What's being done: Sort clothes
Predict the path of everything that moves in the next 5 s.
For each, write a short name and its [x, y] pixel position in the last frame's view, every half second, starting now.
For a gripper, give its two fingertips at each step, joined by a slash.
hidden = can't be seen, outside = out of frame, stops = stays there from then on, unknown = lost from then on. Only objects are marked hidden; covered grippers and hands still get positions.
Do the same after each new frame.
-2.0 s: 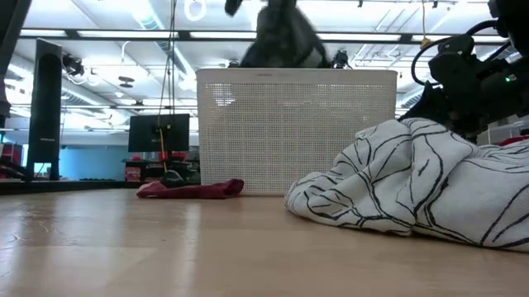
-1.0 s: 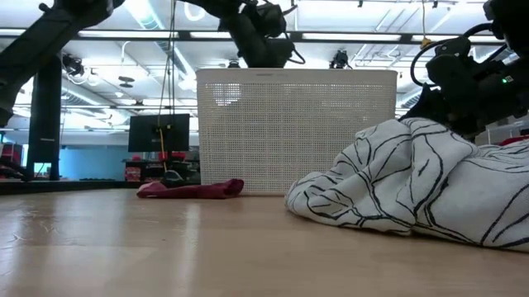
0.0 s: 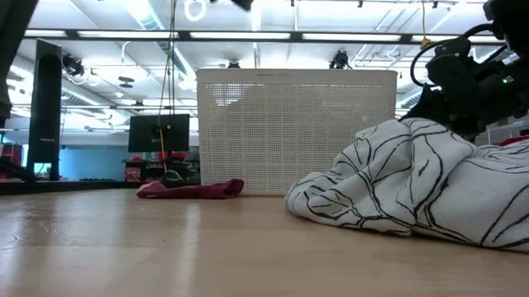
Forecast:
black-and-white patterned garment: [430, 186] [430, 186] [430, 186] [430, 186] [430, 187] [430, 187] [416, 191] [354, 191] [336, 188] stops
robot's left gripper: [249, 11]/[252, 5] [222, 6]/outside [162, 38]/[155, 27] [143, 106]/[136, 101] [142, 92]/[130, 82] [141, 91]/[127, 81] [141, 91]/[127, 81] [142, 88]/[129, 77] stops
robot's right gripper: [382, 137]/[390, 147] [383, 137]/[390, 148] [382, 134]/[389, 150] [315, 43]/[322, 58] [323, 62]/[330, 74] [404, 93]/[397, 107] [395, 189]/[387, 186] [281, 170]/[288, 177] [276, 163]/[286, 170] [355, 102]/[360, 107] [482, 124]/[488, 123]

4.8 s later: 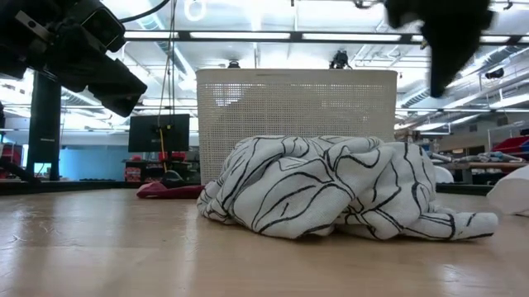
dark red garment: hidden hidden hidden [456, 130] [390, 93] [323, 55] [261, 38] [237, 79] hidden hidden hidden
plain white garment: [514, 192] [505, 188] [497, 183] [488, 178] [491, 183] [494, 188] [496, 191] stops
robot's left gripper: [142, 88]/[129, 77] [143, 87]/[130, 77] [143, 87]/[130, 76] [145, 81]/[132, 70] [146, 81]/[133, 70] [147, 82]/[134, 71] [148, 81]/[136, 70] stops
robot's right gripper: [431, 97]/[436, 98] [527, 175]/outside outside [424, 116]/[424, 116] [365, 38]/[365, 38] outside [264, 13]/[264, 13] [233, 95]/[235, 96] [240, 86]/[249, 91] [235, 19]/[244, 30] outside/[233, 14]

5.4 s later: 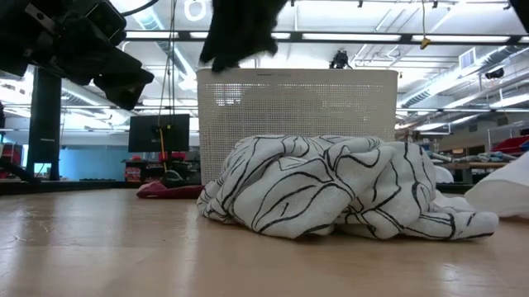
dark red garment: [192, 190] [192, 190] [192, 190] [198, 183] [236, 77] [274, 30] hidden hidden hidden hidden hidden
robot's left gripper: [150, 77]/[138, 66] [148, 99]/[138, 89] [148, 109]/[140, 101] [155, 95]/[147, 86] [164, 70]/[156, 58] [165, 72]/[158, 61] [165, 74]/[158, 62] [164, 79]/[157, 67] [165, 77]/[159, 66] [165, 81]/[159, 69] [175, 68]/[170, 58]
robot's right gripper: [205, 61]/[215, 70] [194, 171]/[206, 166] [197, 191]/[204, 188] [214, 176]/[214, 175] [236, 38]/[236, 38] [280, 22]/[280, 22] [294, 97]/[294, 98] [285, 117]/[288, 119] [286, 80]/[294, 86] [315, 47]/[321, 52] [377, 48]/[384, 54]

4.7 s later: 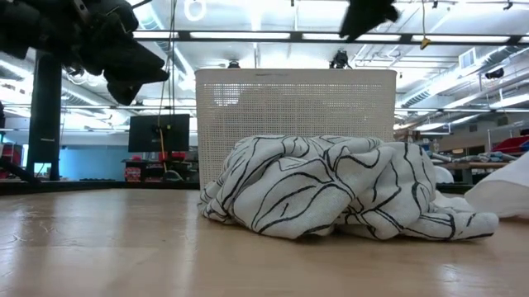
black-and-white patterned garment: [336, 188] [336, 188] [336, 188] [336, 188] [337, 187] [335, 177] [297, 125] [286, 48] [296, 13] [285, 33] [285, 66]
robot's left gripper: [167, 76]/[162, 65] [184, 62]/[178, 52] [212, 49]/[206, 39] [247, 110]/[251, 98] [271, 183]/[278, 178] [287, 138]/[288, 138] [293, 16]/[293, 16] outside outside outside [290, 23]/[290, 23]
robot's right gripper: [339, 38]/[345, 42] [395, 63]/[402, 70] [403, 71]/[409, 80] [413, 67]/[419, 76] [415, 58]/[419, 68] [431, 37]/[432, 50] [437, 41]/[438, 54] [440, 86]/[442, 94] stops

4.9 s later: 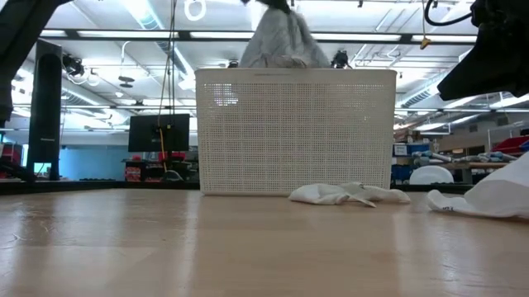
white perforated basket: [295, 132] [300, 132] [304, 132] stops
robot's left gripper: [289, 10]/[289, 10] [282, 92]/[282, 92] [283, 126]/[283, 126] [289, 123]/[293, 120] [283, 106]/[290, 101] [269, 68]/[274, 62] [244, 27]/[245, 19] [204, 67]/[202, 57] [172, 68]/[166, 57] [167, 69]/[161, 57] [167, 69]/[160, 58]
robot's right gripper: [438, 90]/[441, 97] [438, 89]/[441, 97] [438, 90]/[441, 98] [439, 92]/[442, 99] [440, 93]/[442, 100] [440, 93]/[442, 100] [441, 91]/[444, 98] [431, 72]/[433, 81] [360, 100]/[365, 102] [354, 155]/[365, 155] [368, 188]/[379, 184]

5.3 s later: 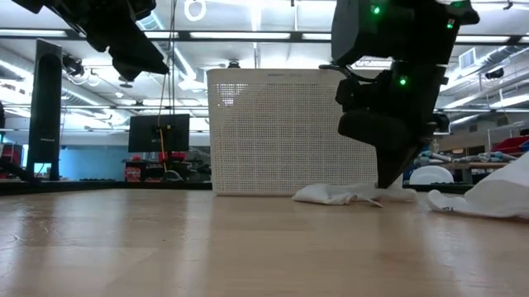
small white garment with tag: [355, 193] [366, 161] [356, 111] [340, 57] [343, 40] [357, 50] hidden hidden hidden hidden hidden
robot's left gripper: [167, 71]/[161, 60] [174, 83]/[168, 73] [212, 103]/[208, 95] [217, 101]/[213, 93] stops
robot's right gripper: [383, 186]/[384, 186] [391, 118]/[391, 118] outside outside outside [350, 7]/[350, 7] [344, 97]/[344, 97] [340, 95]/[350, 95] [352, 32]/[365, 40] [414, 3]/[423, 15] outside

